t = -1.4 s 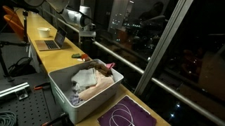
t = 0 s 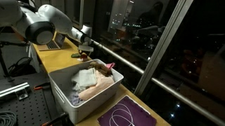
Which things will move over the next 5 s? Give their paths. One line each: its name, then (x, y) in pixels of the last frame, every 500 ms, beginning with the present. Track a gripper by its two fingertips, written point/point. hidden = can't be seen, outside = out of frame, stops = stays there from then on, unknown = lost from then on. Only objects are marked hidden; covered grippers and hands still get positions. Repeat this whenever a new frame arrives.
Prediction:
red plush radish with green leaves: (81, 57) (85, 55) (88, 53) (90, 53) (90, 53) (85, 55) (75, 59) (72, 63) (73, 78) (75, 92) (75, 97)
gripper: (87, 58)/(81, 57) (85, 56)/(84, 56) (91, 51)/(90, 51) (93, 50)/(91, 50) (93, 50)/(92, 50) (88, 52)/(87, 52) (77, 56)/(75, 56) (75, 54)/(74, 55) (81, 58)/(73, 58) (85, 47)/(73, 48) (83, 41)/(71, 43)

